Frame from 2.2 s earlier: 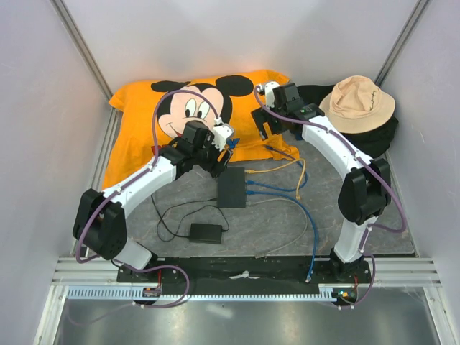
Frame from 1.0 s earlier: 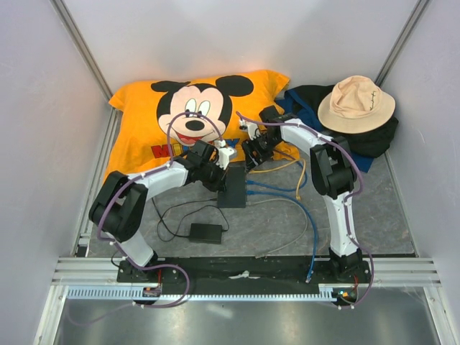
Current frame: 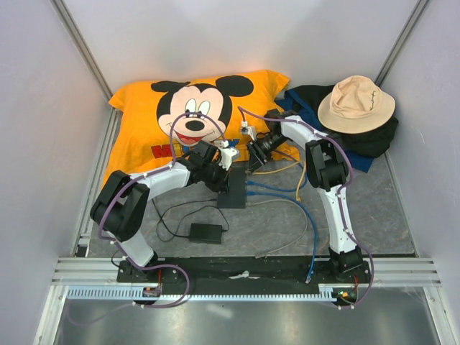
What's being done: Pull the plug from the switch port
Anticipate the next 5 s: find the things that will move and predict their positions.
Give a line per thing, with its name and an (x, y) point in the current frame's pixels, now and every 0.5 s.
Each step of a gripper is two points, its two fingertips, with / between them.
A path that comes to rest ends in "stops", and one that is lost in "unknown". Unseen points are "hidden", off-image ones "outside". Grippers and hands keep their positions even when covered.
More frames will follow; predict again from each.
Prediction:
yellow ethernet cable: (286, 172) (286, 172) (286, 173) (287, 177) (291, 181) (305, 183) (331, 182) (336, 183) stops
robot's right gripper: (248, 175)/(251, 173) (248, 173)/(251, 173) (248, 174)/(251, 173) (250, 175)/(250, 175) (256, 176)/(256, 176) (277, 172)/(277, 172) (328, 154)/(328, 154) (317, 149)/(335, 144) (265, 151)/(271, 142) (255, 178)/(257, 172) (247, 182)/(250, 181)

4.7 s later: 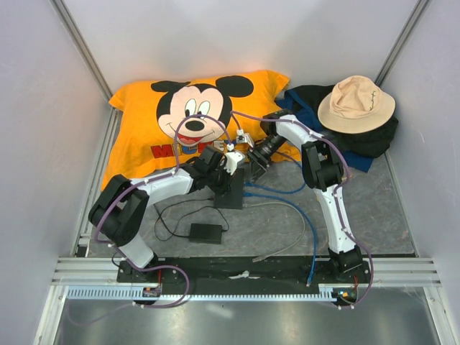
robot's right gripper: (251, 183)/(253, 179) (246, 183)/(250, 182) (246, 187)/(249, 187) (245, 186)/(249, 187) (244, 185)/(249, 187) (247, 186)/(248, 186) (240, 180)/(249, 184) (242, 179)/(247, 181) (243, 181)/(247, 182) (244, 185)/(247, 185) (245, 185)/(247, 185)

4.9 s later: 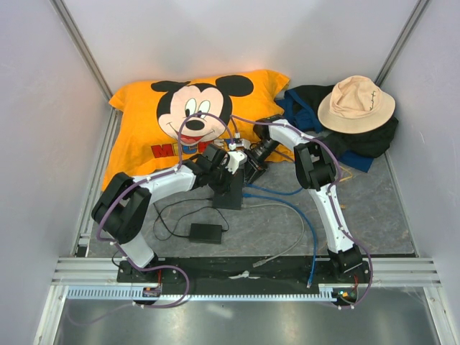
yellow ethernet cable: (336, 183) (336, 183) (336, 183) (336, 183) (336, 183) (336, 183) (336, 183) (334, 182) (329, 180) stops
short blue ethernet cable: (284, 178) (284, 178) (284, 178) (286, 180) (288, 183) (308, 171) (326, 153) (358, 164) (357, 185) (348, 188) (352, 187)
robot's right gripper: (245, 185)/(247, 185) (246, 185)/(247, 185) (246, 185)/(247, 185) (251, 186)/(252, 186) (254, 185)/(254, 185) (276, 167)/(277, 166) (296, 132)/(296, 131) (346, 134)/(346, 134) (332, 170)/(333, 170) (310, 159)/(315, 158) (298, 139)/(314, 134)

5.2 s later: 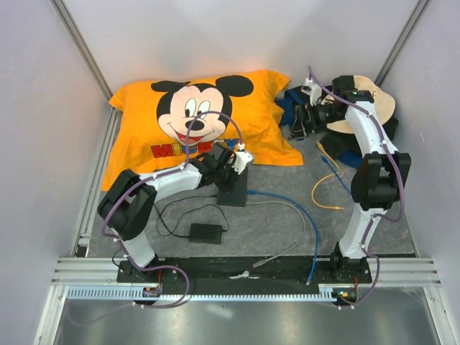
robot's left gripper: (233, 187)/(233, 187) (233, 186)/(233, 186) (229, 187)/(229, 187) (222, 184)/(222, 184) (216, 186)/(216, 186) stops
robot's right gripper: (288, 138)/(301, 133) (264, 184)/(269, 178) (256, 187)/(262, 185) (246, 184)/(254, 183) (242, 187)/(249, 186) (240, 191)/(247, 192) (242, 192)/(247, 194) (244, 193)/(248, 195) stops

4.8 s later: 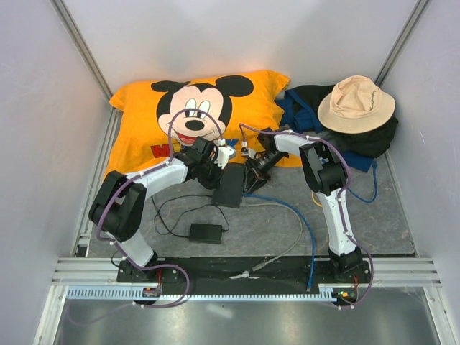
long blue ethernet cable: (296, 229) (296, 229) (296, 229) (298, 230) (300, 234) (306, 238) (311, 213) (337, 188) (341, 182) stops
robot's left gripper: (219, 187)/(219, 187) (221, 189)/(221, 189) (227, 193)/(227, 193) (229, 191)/(229, 191) (229, 189)/(229, 189) (229, 187)/(229, 187) stops
robot's right gripper: (246, 195)/(247, 195) (246, 194)/(247, 195) (247, 194)/(247, 195) (250, 194)/(250, 195) (256, 196)/(256, 196) (266, 198)/(266, 198) (284, 160)/(284, 160) (332, 127)/(332, 127) (342, 111)/(342, 111) (315, 117)/(328, 107) (273, 162)/(284, 162)

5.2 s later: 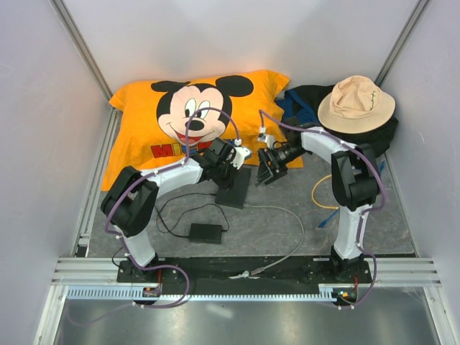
grey ethernet cable: (282, 235) (282, 235) (282, 235) (282, 235) (282, 235) (282, 235) (283, 235) (291, 230) (311, 206) (332, 186) (337, 175)
robot's right gripper: (256, 184)/(265, 183) (250, 203)/(256, 205) (244, 205)/(248, 207) (244, 205)/(247, 206) (245, 205)/(247, 206) (246, 206)/(247, 206) (251, 205)/(252, 206) (259, 203)/(259, 203) (281, 162)/(281, 162) (322, 136)/(323, 136) (329, 135)/(330, 135)

